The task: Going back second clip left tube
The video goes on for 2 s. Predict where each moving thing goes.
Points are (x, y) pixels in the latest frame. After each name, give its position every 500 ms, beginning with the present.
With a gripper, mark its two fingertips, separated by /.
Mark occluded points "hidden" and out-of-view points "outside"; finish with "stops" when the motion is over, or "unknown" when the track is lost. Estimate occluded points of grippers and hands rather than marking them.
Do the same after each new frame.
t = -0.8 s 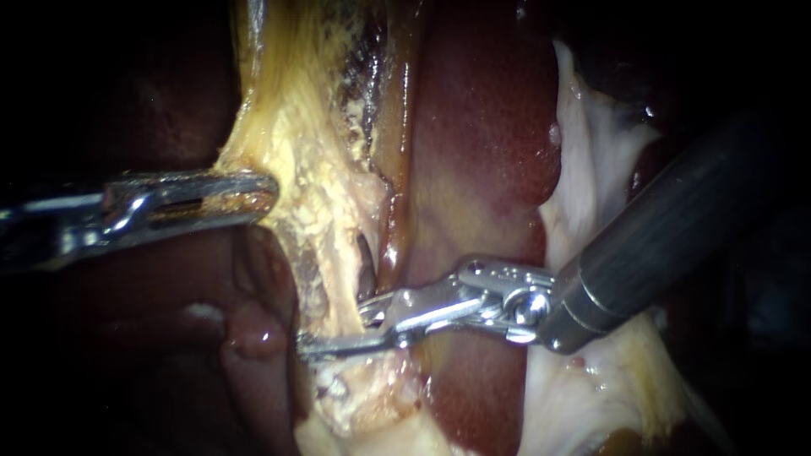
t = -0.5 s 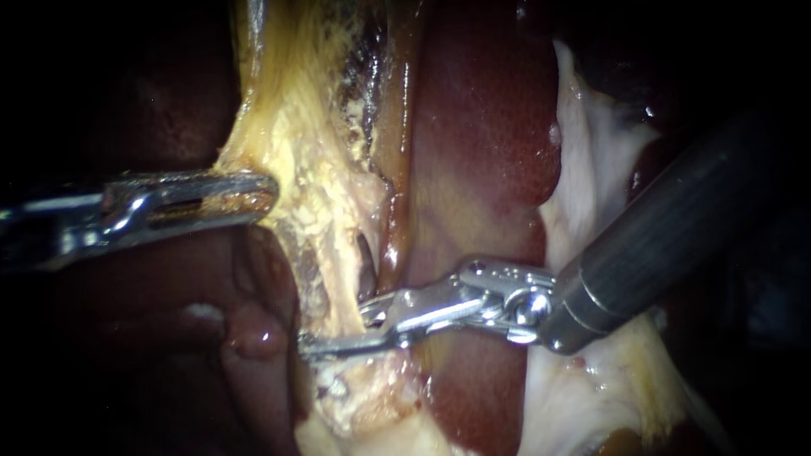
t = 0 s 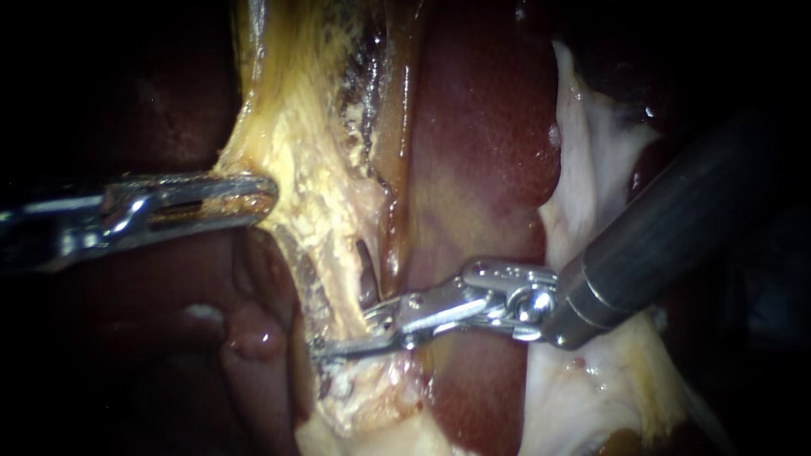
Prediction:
right gripper: (313, 353)/(314, 342) (322, 374)/(319, 326) (387, 356)/(376, 289) (452, 320)/(438, 238) (490, 291)/(476, 200)

